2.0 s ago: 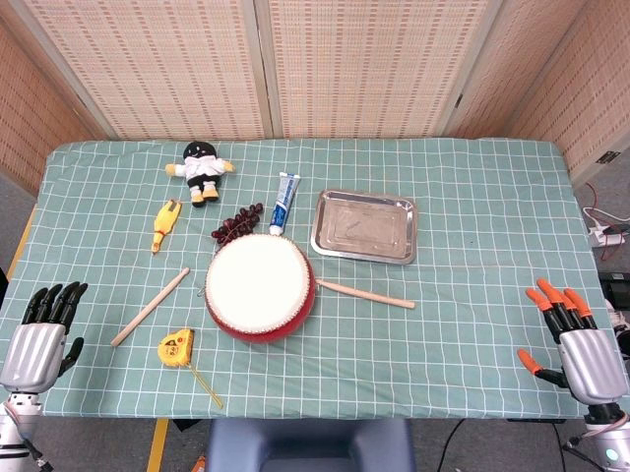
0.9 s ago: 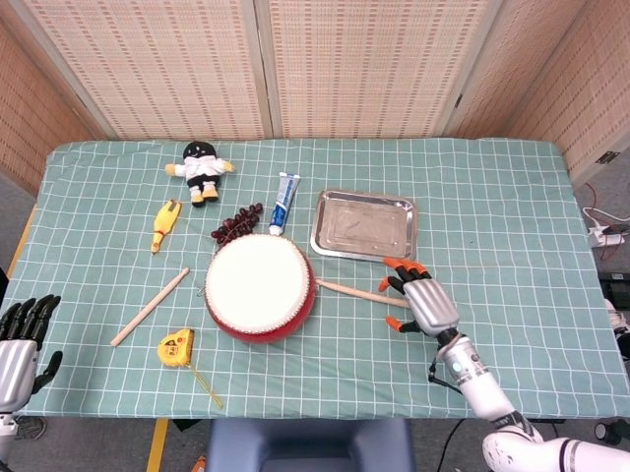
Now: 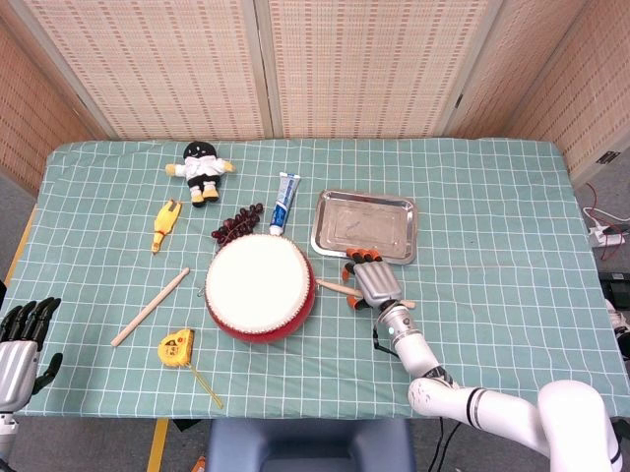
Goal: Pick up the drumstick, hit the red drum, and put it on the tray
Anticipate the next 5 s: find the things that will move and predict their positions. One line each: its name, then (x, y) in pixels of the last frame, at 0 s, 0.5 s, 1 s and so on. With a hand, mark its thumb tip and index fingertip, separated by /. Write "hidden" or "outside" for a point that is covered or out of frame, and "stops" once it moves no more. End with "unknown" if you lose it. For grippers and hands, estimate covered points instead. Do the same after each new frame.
wooden drumstick: (365, 293) (365, 293) (370, 289) (386, 289) (387, 290) (413, 295) (420, 295) (436, 294) (436, 300) (426, 299) (402, 302)
left robot hand: (58, 355)/(58, 300) (57, 355)/(58, 301) (56, 357)/(56, 302) (54, 358)/(54, 303) (54, 360)/(55, 304) (58, 362)/(60, 306) (60, 363)/(64, 307) (62, 364)/(66, 308) stops
right robot hand: (349, 298)/(345, 278) (345, 296)/(341, 284) (346, 295)/(343, 286) (364, 293)/(362, 283) (388, 295)/(387, 282) (423, 292)/(419, 281) (423, 294)/(419, 285) (424, 303)/(423, 284) (412, 317)/(410, 296) (394, 327)/(395, 309) (382, 332)/(390, 320)

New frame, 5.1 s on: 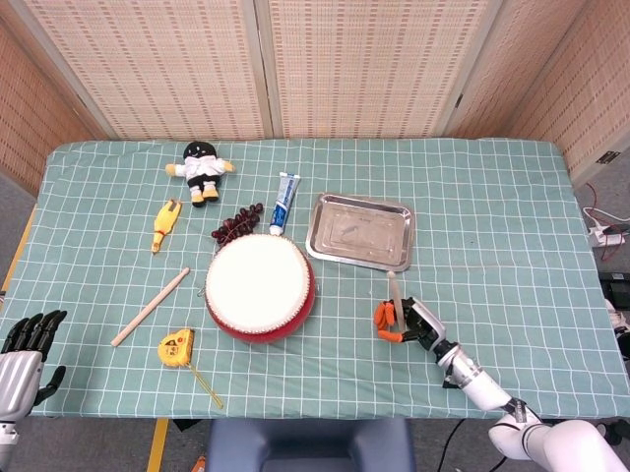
wooden drumstick: (397, 303) (398, 311) (408, 308) (397, 292) (360, 274) (336, 267) (326, 267) (333, 264) (333, 252) (338, 257) (338, 256)
right robot hand: (380, 333)/(390, 323) (374, 334)/(401, 327) (378, 331)/(410, 325) (372, 311)/(401, 309) (353, 281)/(369, 285) (336, 273)/(349, 278) (327, 274)/(340, 278) (334, 272)/(347, 274) (326, 263)/(345, 265) (333, 265)/(346, 270) (334, 263)/(347, 268)

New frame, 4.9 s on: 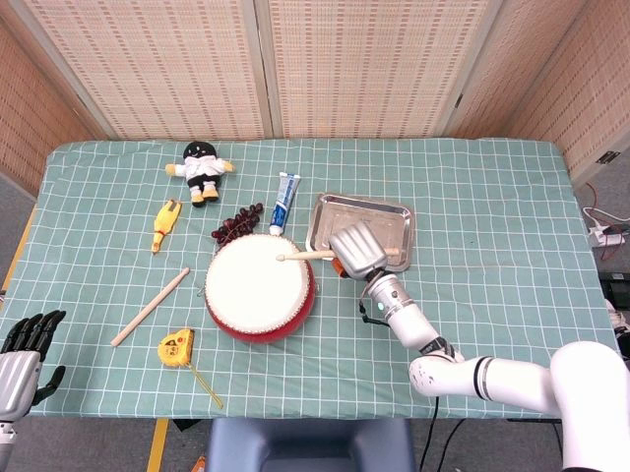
wooden drumstick: (338, 255) (340, 263) (337, 260) (332, 261) (331, 258) (331, 263) (345, 256) (375, 238) (366, 235) (365, 237) (354, 243)
right robot hand: (334, 262)/(346, 266) (337, 269)/(348, 274) (334, 268)/(346, 271) (326, 268)/(340, 272) (325, 265)/(339, 270) (326, 270)/(340, 275) (340, 264)/(354, 267) (365, 247)/(380, 251) (357, 245)/(370, 246) (359, 248)/(368, 236) (366, 258)/(361, 201)

